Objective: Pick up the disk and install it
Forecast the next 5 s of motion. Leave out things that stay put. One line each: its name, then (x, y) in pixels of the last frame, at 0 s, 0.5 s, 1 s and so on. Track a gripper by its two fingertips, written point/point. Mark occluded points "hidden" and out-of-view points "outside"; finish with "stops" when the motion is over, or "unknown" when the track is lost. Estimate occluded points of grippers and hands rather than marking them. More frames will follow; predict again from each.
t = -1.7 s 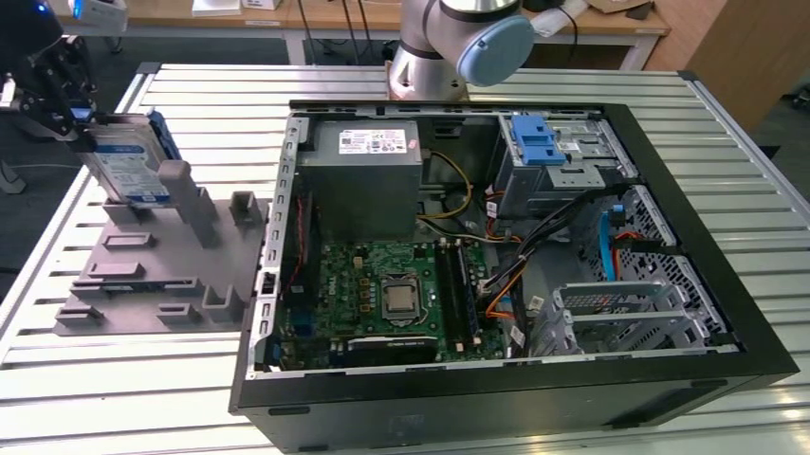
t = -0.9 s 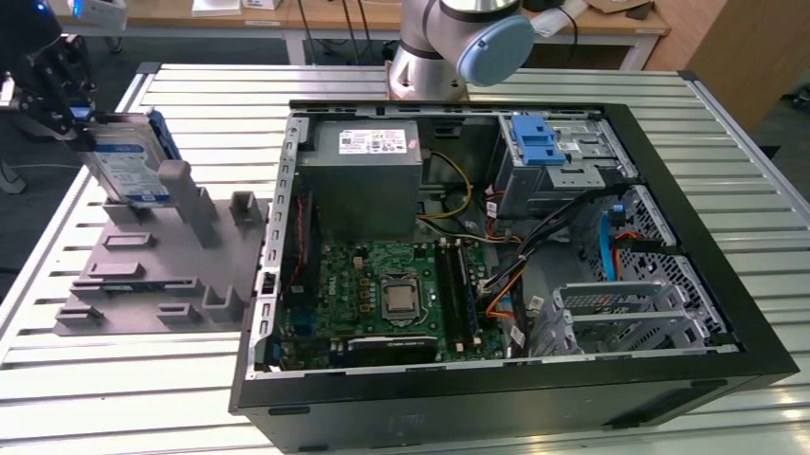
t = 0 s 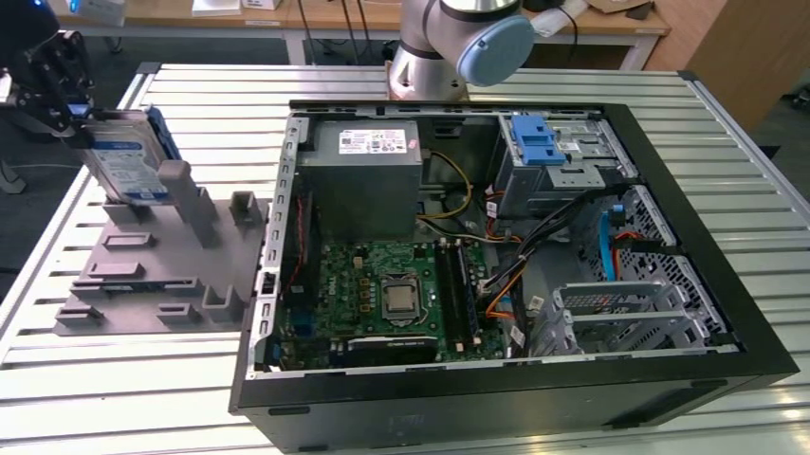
gripper: (94, 134)/(85, 150) (94, 133)/(84, 148) (93, 132)/(83, 147) (92, 130)/(82, 145) (91, 129)/(81, 145) (91, 129)/(81, 144) (90, 128)/(80, 143) (89, 126)/(79, 141) (87, 123)/(77, 139) stops

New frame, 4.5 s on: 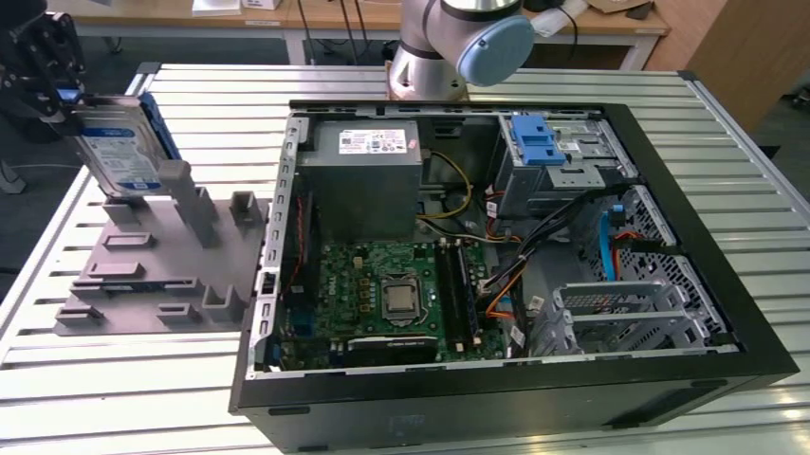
hard disk in blue caddy: (125, 147) (125, 145) (124, 144) (123, 143) (122, 142) (121, 140) (119, 137) (118, 134) (117, 131) stops
gripper: (86, 121)/(76, 137) (85, 120)/(75, 136) (85, 119)/(74, 135) (83, 117)/(73, 133) (83, 116)/(72, 132) (81, 115)/(71, 130) (79, 111)/(69, 127) (77, 108)/(66, 123) (75, 104)/(64, 120) stops

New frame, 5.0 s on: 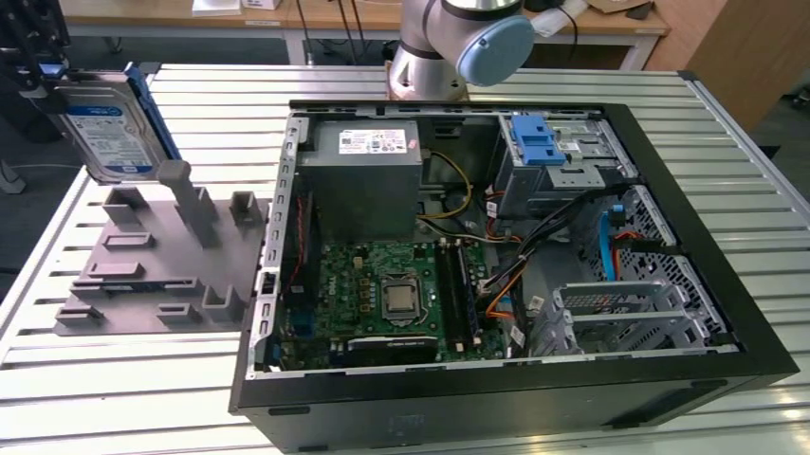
hard disk in blue caddy: (114, 128) (113, 125) (111, 124) (110, 122) (109, 120) (108, 118) (108, 115) (106, 113) (104, 110) stops
gripper: (72, 100)/(60, 115) (70, 98)/(59, 113) (69, 96)/(58, 112) (68, 94)/(56, 110) (67, 92)/(55, 108) (65, 90)/(54, 106) (64, 88)/(52, 103) (62, 85)/(50, 101) (60, 82)/(48, 97) (58, 79)/(46, 94) (56, 76)/(44, 91)

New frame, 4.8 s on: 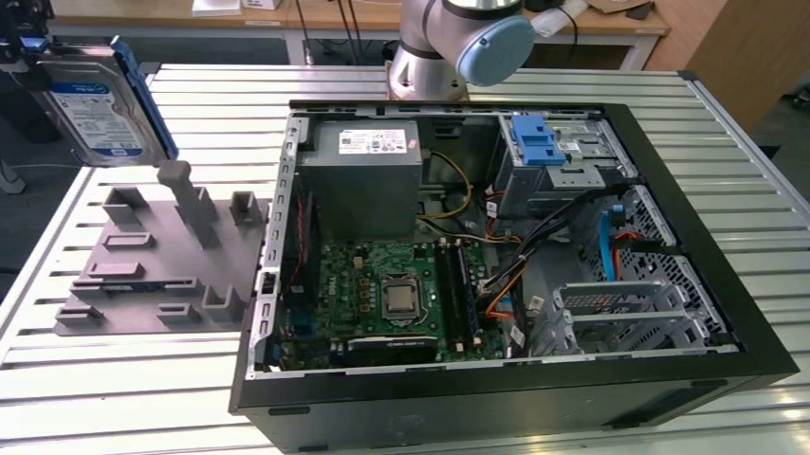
hard disk in blue caddy: (103, 106) (101, 104) (99, 101) (98, 98) (97, 96) (95, 94) (93, 90) (92, 88) (91, 85) stops
gripper: (57, 77)/(44, 93) (55, 74)/(42, 90) (53, 71)/(40, 87) (51, 68)/(38, 84) (49, 65)/(36, 81) (47, 63)/(34, 78) (45, 60)/(32, 75) (43, 57)/(30, 72) (42, 55)/(28, 70) (40, 52)/(26, 67) (38, 49)/(24, 65)

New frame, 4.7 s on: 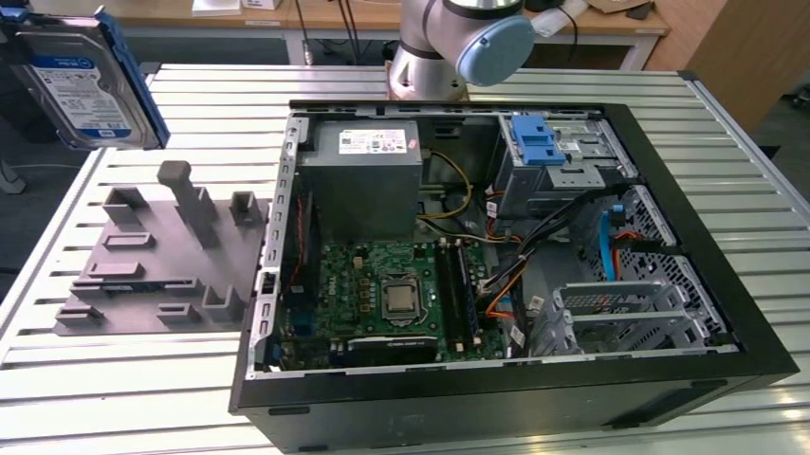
hard disk in blue caddy: (89, 82) (88, 80) (86, 77) (85, 75) (84, 73) (82, 70) (81, 67) (79, 65) (78, 62) stops
gripper: (39, 51)/(25, 66) (38, 48)/(24, 64) (36, 46)/(22, 61) (34, 43)/(20, 58) (32, 41)/(18, 56) (31, 38)/(16, 53) (29, 35)/(14, 50) (27, 32)/(12, 47) (25, 29)/(10, 44) (23, 26)/(7, 41) (21, 23)/(5, 38)

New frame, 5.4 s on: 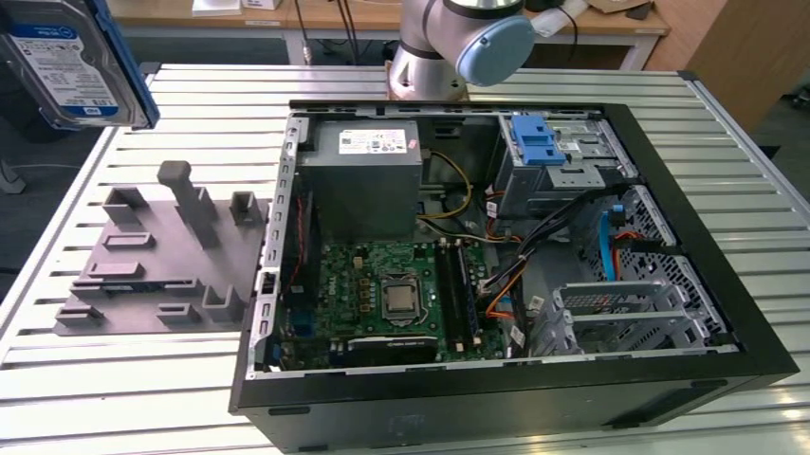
hard disk in blue caddy: (73, 56) (72, 53) (70, 50) (68, 48) (67, 45) (66, 42) (64, 39) stops
gripper: (19, 21)/(4, 35) (17, 18)/(1, 32) (16, 15)/outside (14, 12)/outside (11, 9)/outside (9, 5)/outside (6, 1)/outside outside stops

